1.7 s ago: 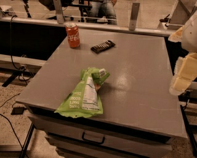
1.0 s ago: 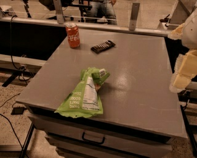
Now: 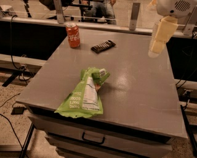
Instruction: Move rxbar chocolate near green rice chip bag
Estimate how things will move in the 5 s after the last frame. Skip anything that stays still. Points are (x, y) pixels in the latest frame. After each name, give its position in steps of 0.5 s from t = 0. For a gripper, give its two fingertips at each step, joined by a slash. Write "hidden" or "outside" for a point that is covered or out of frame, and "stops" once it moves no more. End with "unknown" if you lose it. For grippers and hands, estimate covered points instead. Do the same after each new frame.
robot gripper with yellow fingers: (152, 56)/(147, 9) (145, 49)/(142, 5) (135, 37)/(142, 1) (133, 32)/(145, 3) (126, 31)/(141, 6) (118, 31)/(133, 10) (111, 35)/(127, 16) (105, 41)/(122, 23) (103, 46)/(119, 28) (101, 50)/(117, 31) (100, 54)/(115, 35)

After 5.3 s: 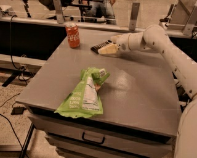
dark rxbar chocolate bar: (103, 47) (98, 47) (99, 46) (101, 44) (103, 36) (109, 34) (117, 35) (117, 37) (117, 40) (117, 49) (117, 58)
robot gripper with yellow fingers: (99, 52)/(110, 38) (100, 49)/(105, 42) (102, 48)/(104, 44) (103, 44)/(106, 41) (106, 36)/(109, 33) (113, 34)/(116, 30) (122, 34)/(124, 30) (122, 35)/(124, 31) (123, 39)/(125, 34) (126, 47)/(126, 43) (126, 56)/(127, 52)

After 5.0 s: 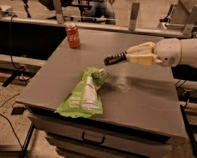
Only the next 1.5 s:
dark rxbar chocolate bar: (117, 58) (119, 66) (123, 71) (122, 71)
robot gripper with yellow fingers: (126, 56)/(127, 52) (128, 65)/(128, 59) (132, 71)/(133, 64) (131, 71)/(132, 64)

